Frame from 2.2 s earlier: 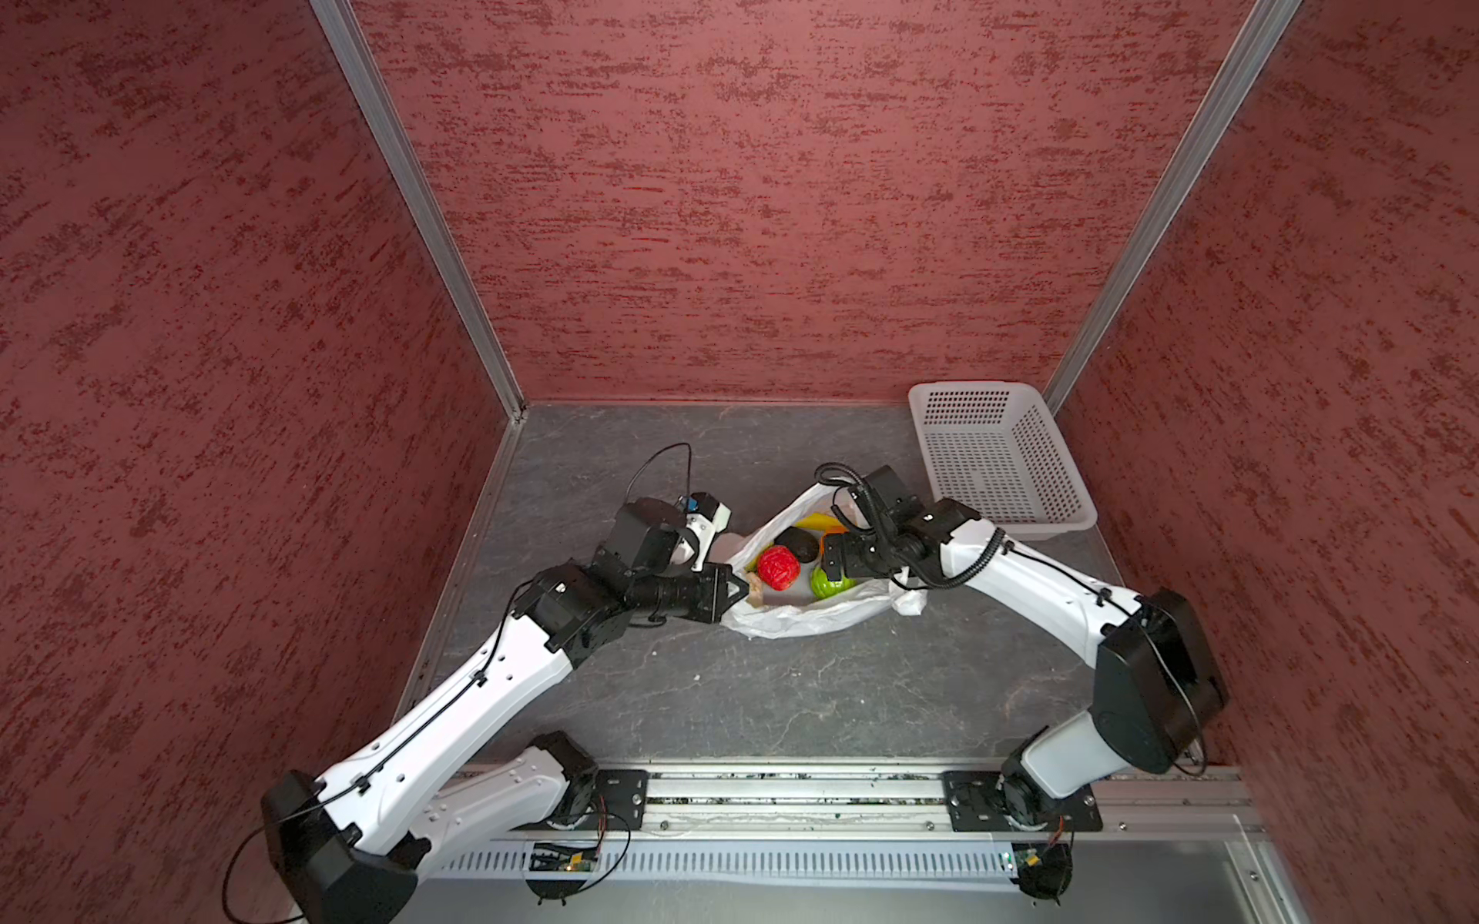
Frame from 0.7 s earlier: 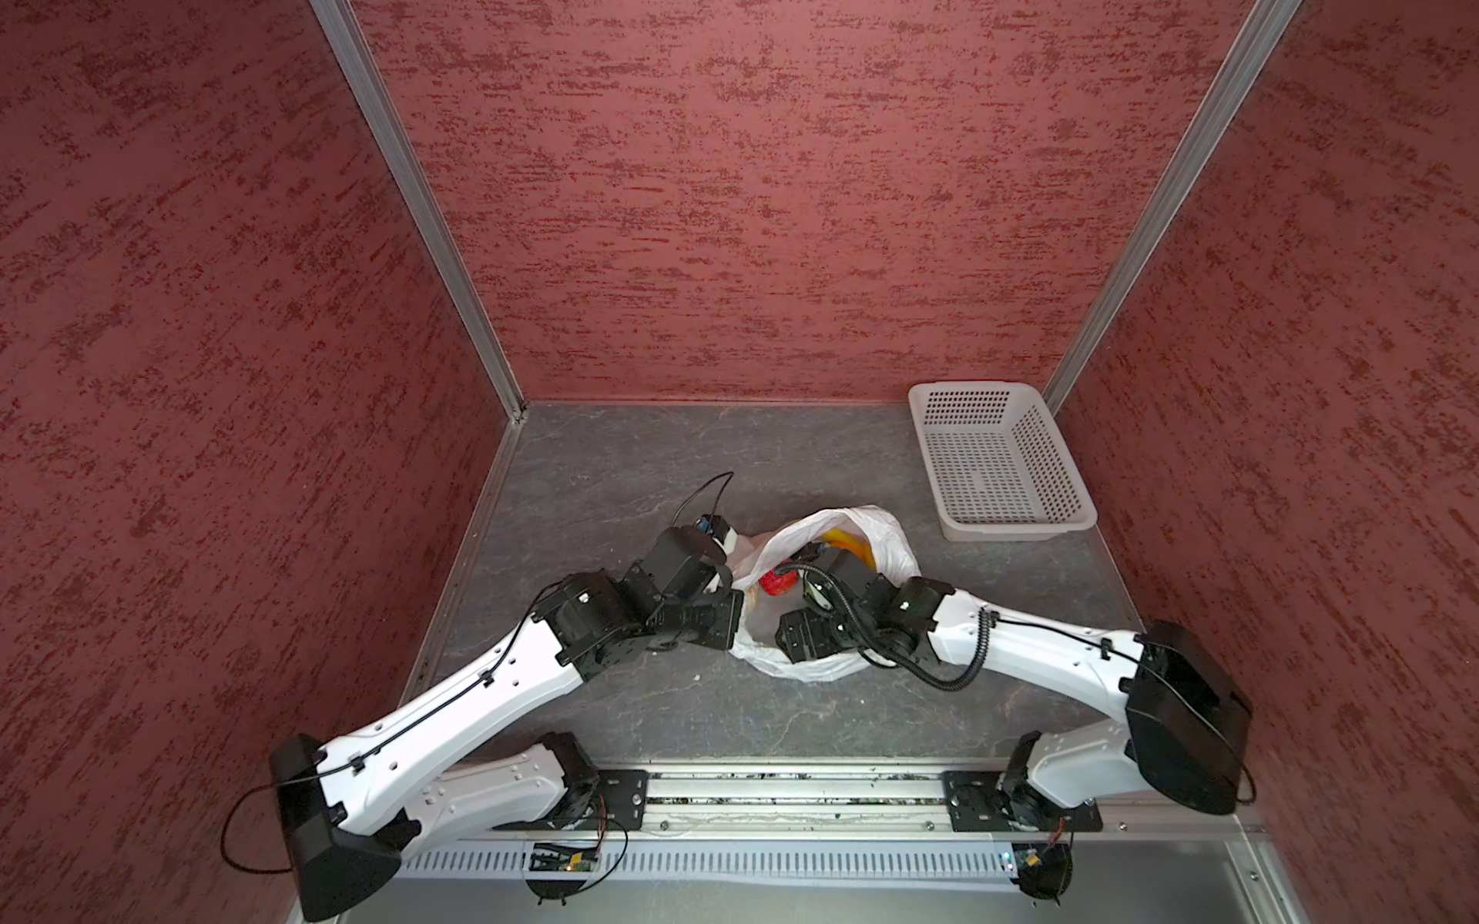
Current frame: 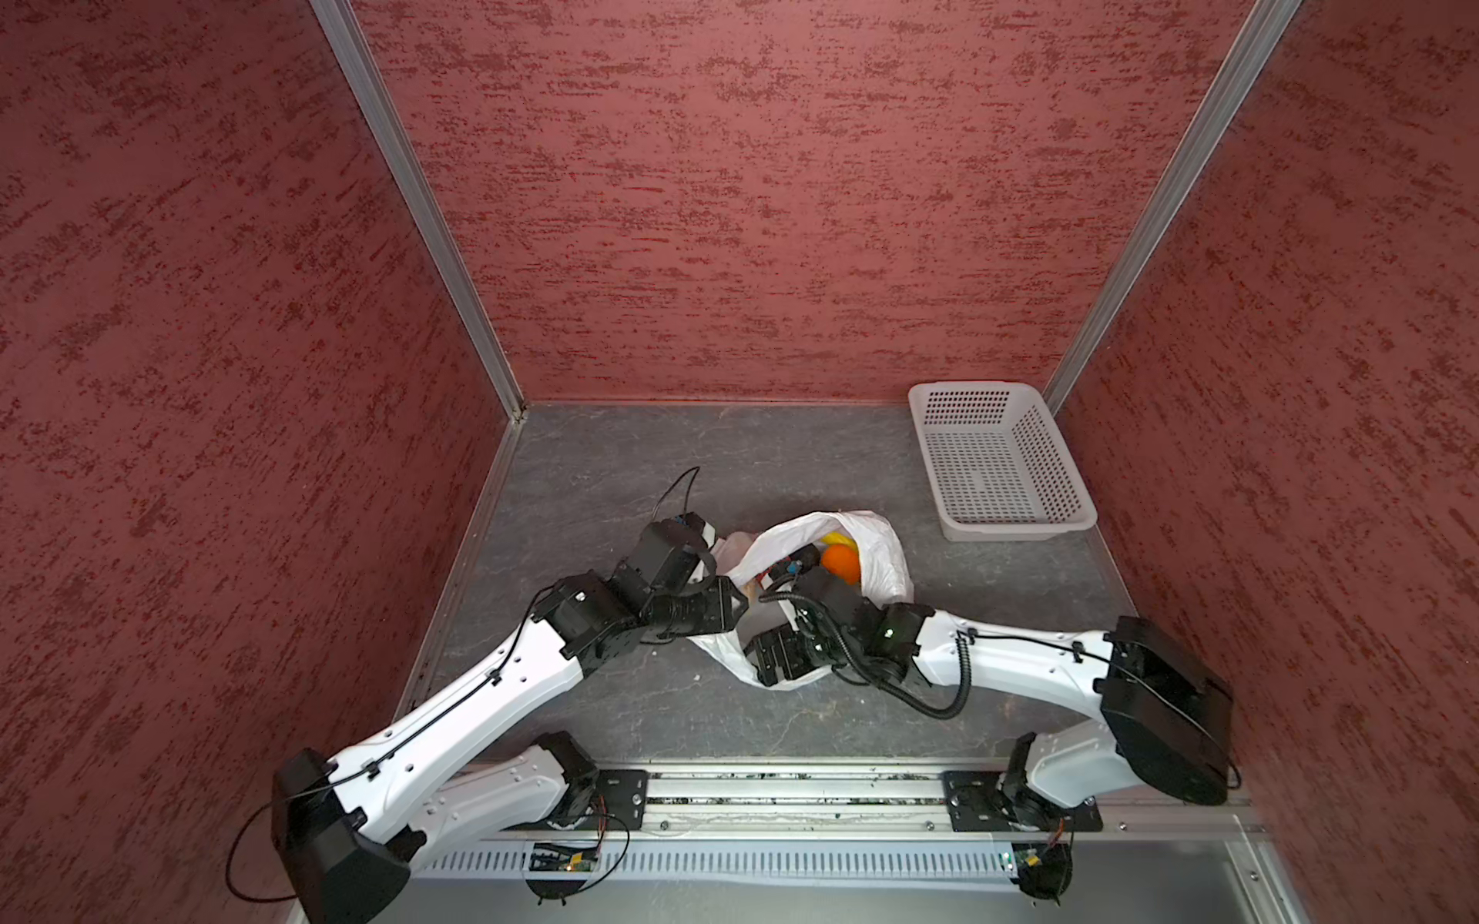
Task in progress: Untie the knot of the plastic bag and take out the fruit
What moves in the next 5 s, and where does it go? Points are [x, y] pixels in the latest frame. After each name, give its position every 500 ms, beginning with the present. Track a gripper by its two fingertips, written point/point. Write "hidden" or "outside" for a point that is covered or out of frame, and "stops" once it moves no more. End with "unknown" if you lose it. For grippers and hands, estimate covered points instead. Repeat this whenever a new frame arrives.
green fruit: hidden hidden hidden hidden [810, 614] [806, 611] [803, 605] [791, 596] [787, 582] [801, 561] [876, 508]
robot's left gripper: [723, 607]/[747, 604] [717, 604]/[718, 604] [708, 608]/[709, 608] [741, 626]/[742, 626] [755, 608]/[756, 608] [758, 607]/[760, 607] [758, 604]/[759, 604] [755, 594]/[756, 594] [752, 589]/[753, 589] stops
robot's right gripper: [738, 663]/[783, 644] [738, 669]/[782, 650] [773, 670]/[824, 659] [784, 612]/[838, 616] [796, 603]/[849, 611] [794, 606]/[843, 608] [792, 601]/[830, 600] [776, 604]/[812, 599] [764, 591]/[800, 583] [777, 578]/[813, 570] [861, 494]/[901, 498]

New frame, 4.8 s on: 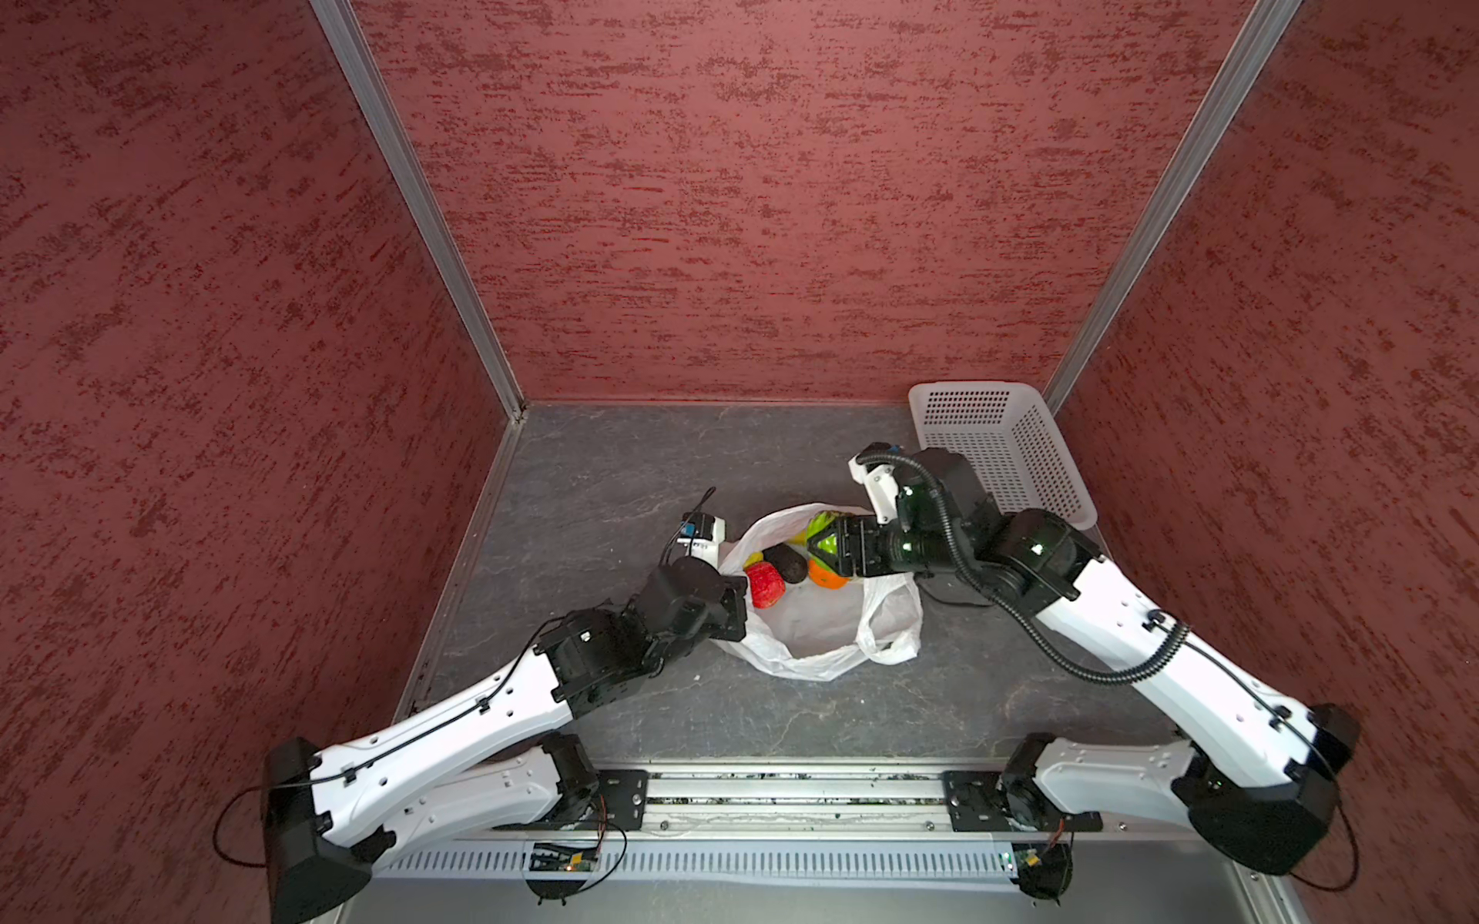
green fruit: [825, 543] [952, 455] [980, 474] [971, 492] [973, 499] [977, 499] hidden [977, 499] stops
robot's left gripper: [745, 582]/[746, 582] [750, 589]/[751, 589] [752, 593]/[753, 593] [753, 598]/[754, 598] [752, 598]/[753, 599] [750, 598]/[751, 598] [748, 593]/[750, 593] [747, 587]/[748, 587] [747, 585]/[748, 585] [747, 618]/[748, 619] [745, 625]/[746, 625]
robot's right gripper: [811, 544]/[849, 541] [937, 449]/[977, 462] [965, 460]/[1001, 476] [956, 475]/[998, 492] [954, 471]/[1004, 491] [907, 468]/[959, 481] [814, 533]/[862, 527] [776, 612]/[823, 588] [788, 641]/[828, 616] [762, 634]/[811, 619] [746, 594]/[796, 598]

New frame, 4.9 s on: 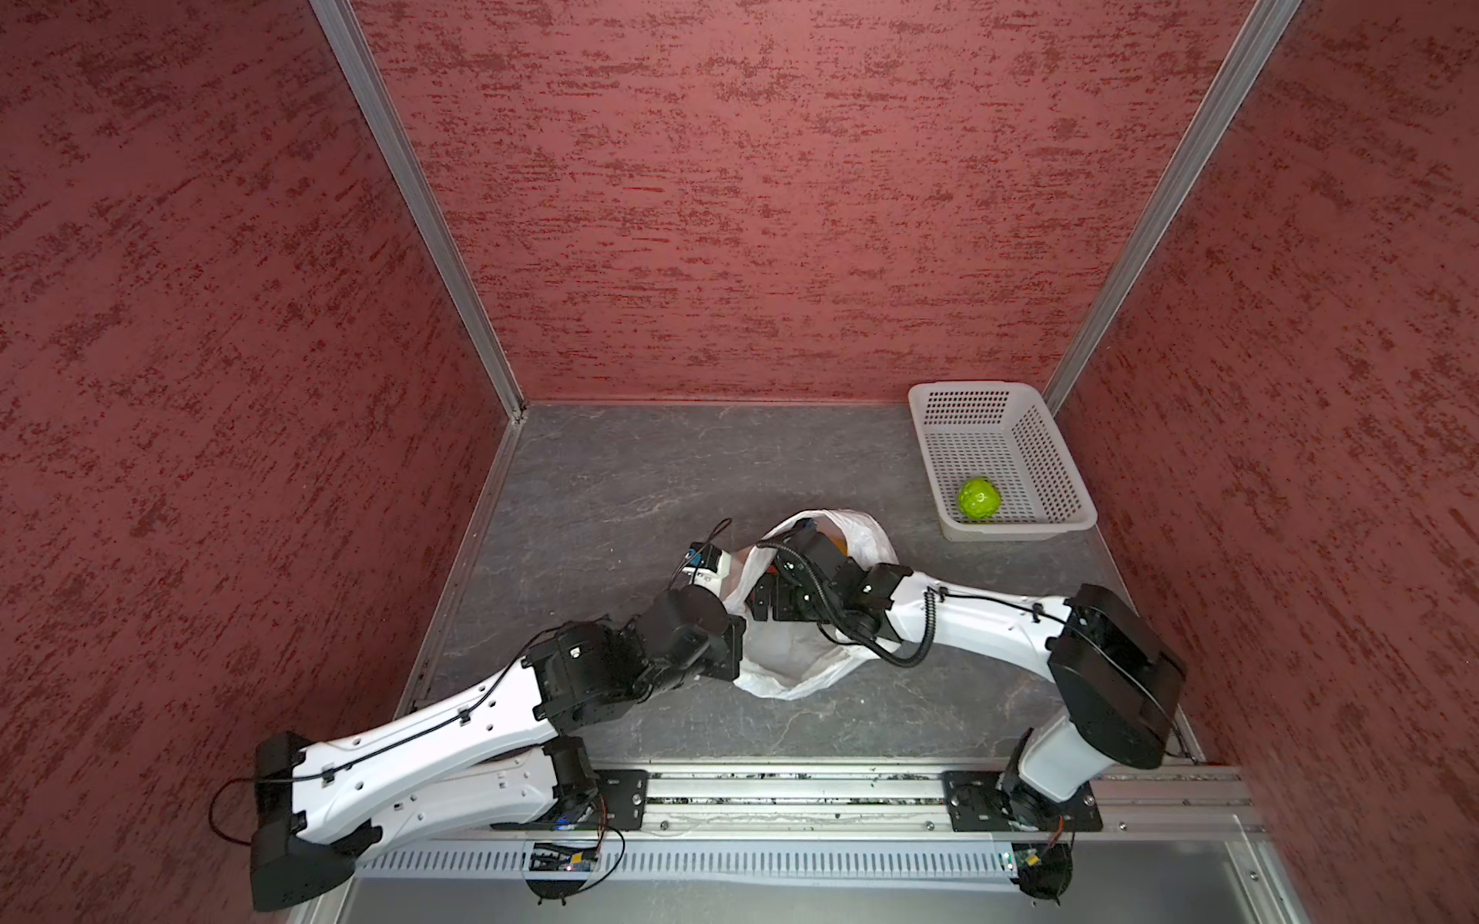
red fruit: hidden hidden [767, 591] [775, 584] [784, 583] [788, 570] [894, 507] [984, 478] [1021, 469] [1019, 490] [1019, 492]
robot's left gripper: [744, 626]/[745, 626] [751, 597]/[752, 597] [752, 596]/[753, 596] [744, 606]/[745, 606] [743, 582]/[744, 582] stops
robot's right gripper: [747, 597]/[797, 598] [743, 593]/[791, 599] [741, 575]/[778, 582] [757, 573]/[789, 578] [765, 579]/[798, 581] [769, 564]/[802, 564] [866, 460]/[898, 472] [974, 455]/[1003, 475] [1015, 450]/[1044, 470] [1008, 458]/[1050, 485] [995, 432]/[1040, 458]

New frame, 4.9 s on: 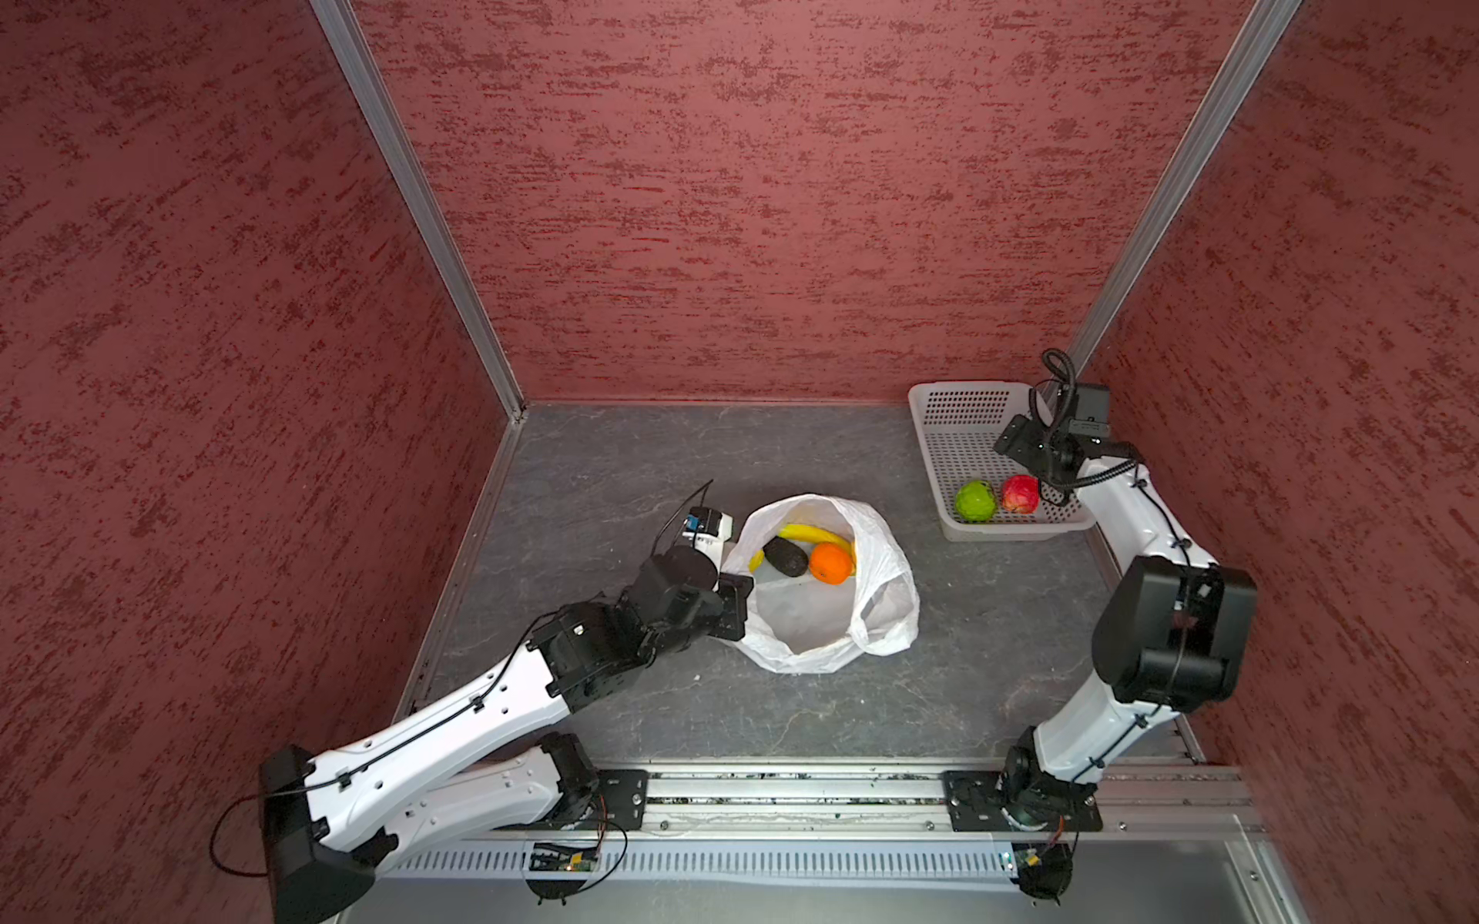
robot's left gripper: [751, 583]/[752, 583] [753, 584]/[754, 584] [755, 581]/[756, 581] [758, 583]/[759, 584] [761, 582]/[762, 582] [772, 583]/[773, 583] [793, 598]/[794, 598] [794, 593]/[795, 593] [796, 595]/[797, 595] [785, 581]/[786, 581] [782, 584]/[783, 584]
robot's right gripper: [1002, 438]/[1047, 465] [894, 459]/[943, 471] [805, 524]/[851, 519] [779, 593]/[824, 576] [787, 621]/[828, 601] [786, 593]/[829, 586] [806, 560]/[855, 564] [808, 550]/[854, 561] [810, 548]/[844, 559] [792, 571]/[828, 577] [798, 564]/[836, 569]

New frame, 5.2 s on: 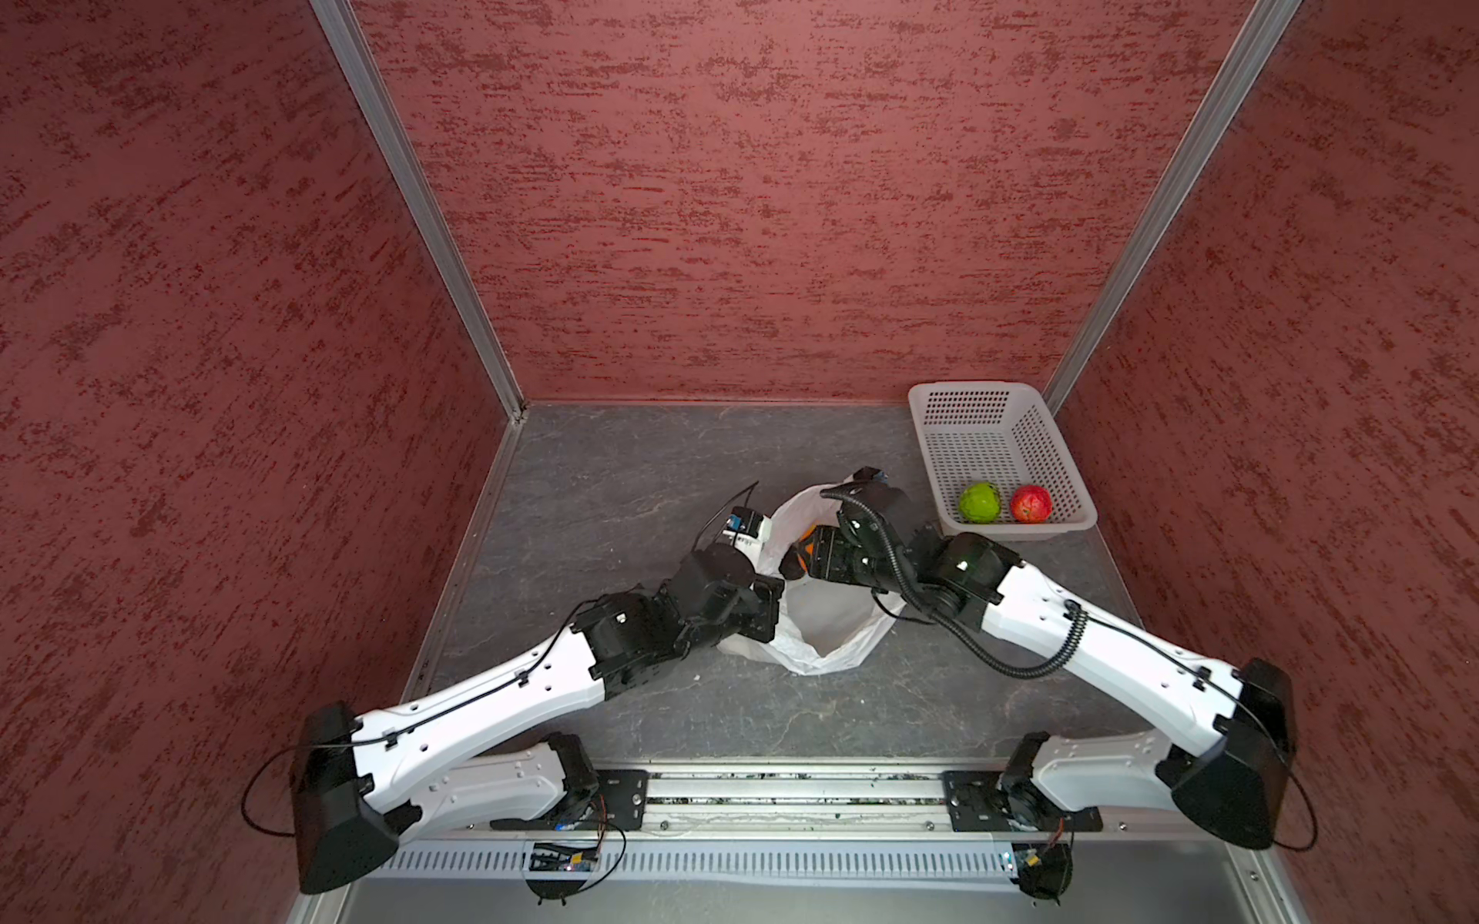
white plastic bag: [820, 580] [823, 577] [823, 587] [823, 597] [823, 603] [823, 604] [825, 605] [825, 602] [822, 599] [819, 605] [816, 611]
orange fruit: [816, 550] [848, 494] [897, 478] [947, 461] [978, 451] [975, 450] [975, 444] hidden [977, 441] stops
robot's left gripper: [782, 585]/[783, 585] [783, 586]/[784, 586] [777, 597]/[779, 598] [758, 619]/[759, 619] [754, 618]/[755, 618] [755, 617]/[757, 618] [762, 614]/[763, 615] [765, 607]/[766, 607] [768, 601]/[769, 601] stops
robot's right gripper: [801, 547]/[839, 553] [836, 489]/[874, 501] [963, 441]/[998, 463] [977, 439]/[1009, 459] [969, 441]/[1007, 461] [968, 438]/[1012, 461] [935, 422]/[984, 441] [852, 468]/[898, 479] [785, 535]/[829, 535] [794, 607]/[837, 598] [800, 659]/[841, 642]

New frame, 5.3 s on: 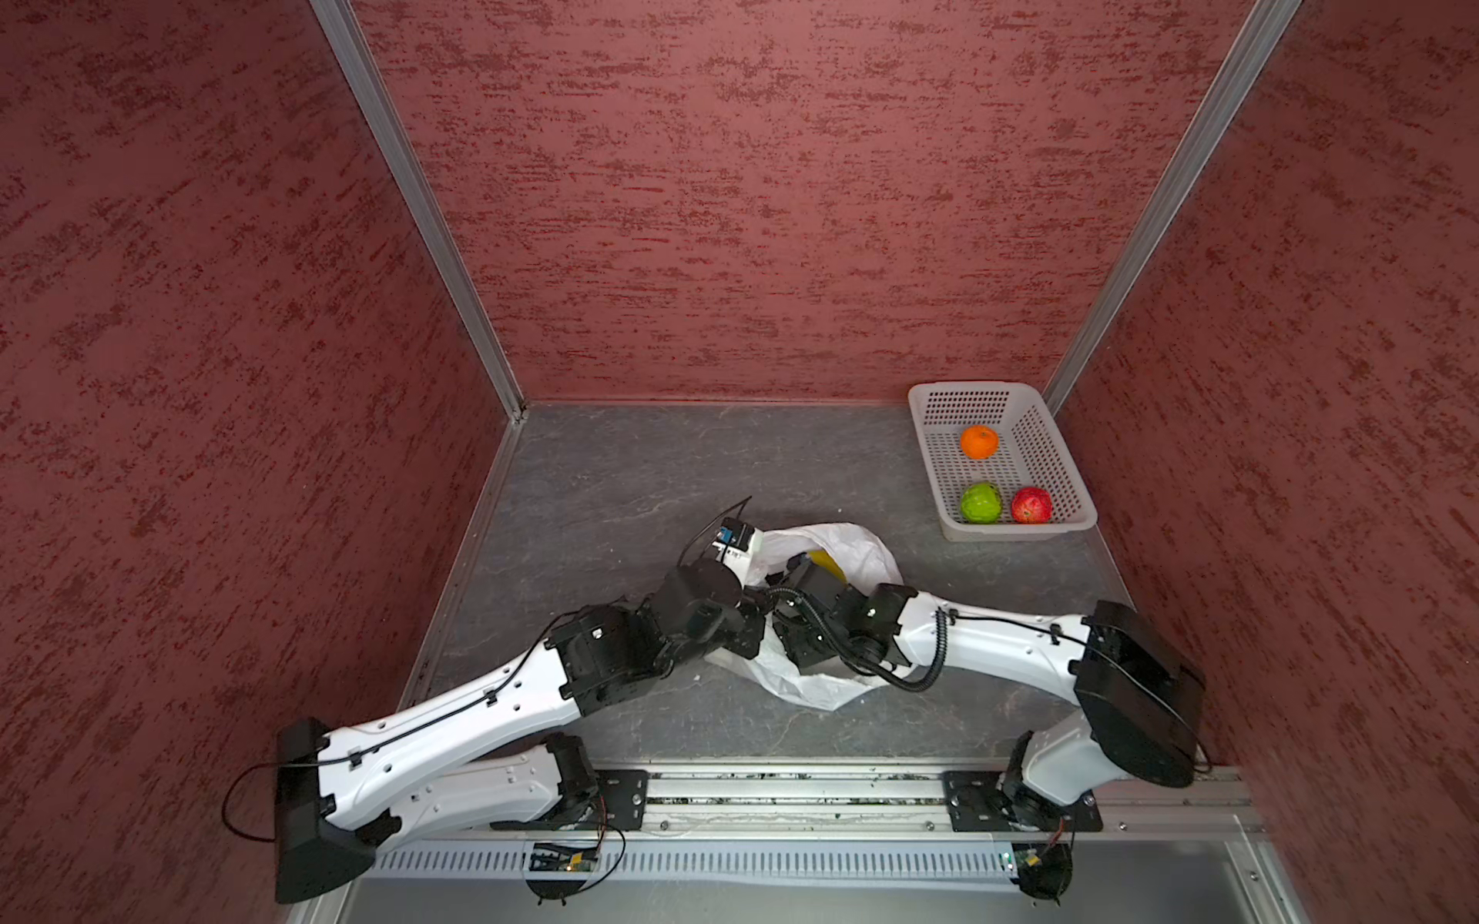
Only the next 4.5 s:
robot's right gripper: [775, 646]/[820, 630] [788, 588]/[836, 591] [766, 581]/[814, 587] [776, 581]/[805, 586] [786, 579]/[816, 583] [797, 593]/[829, 593] [791, 604]/[823, 600] [777, 644]/[808, 638] [782, 616]/[812, 611] [791, 610]/[821, 603]

